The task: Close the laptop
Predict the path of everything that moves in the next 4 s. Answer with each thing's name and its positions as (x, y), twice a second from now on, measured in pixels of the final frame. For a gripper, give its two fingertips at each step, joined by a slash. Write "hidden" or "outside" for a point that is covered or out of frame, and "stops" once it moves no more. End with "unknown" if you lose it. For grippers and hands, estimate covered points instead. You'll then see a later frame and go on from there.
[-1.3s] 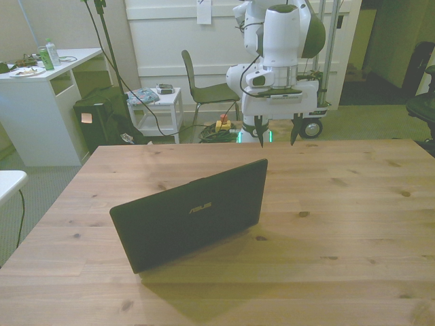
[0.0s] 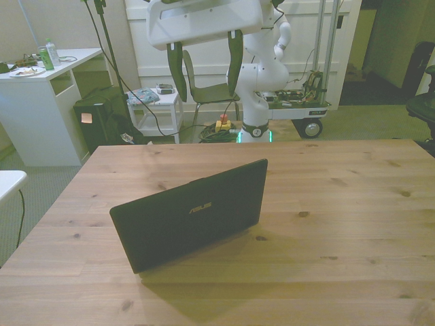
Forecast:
black ASUS laptop: (191, 215) (191, 215) (191, 215) (191, 215) (190, 214) (189, 213) (187, 210) (181, 206) (183, 220)
gripper: (185, 99)/(228, 94) (210, 135)/(263, 131) (190, 166)/(239, 161) (183, 185)/(227, 179) (191, 187)/(214, 183) (199, 191)/(206, 189) (190, 179)/(190, 179) (183, 186)/(183, 186) (187, 197)/(187, 197)

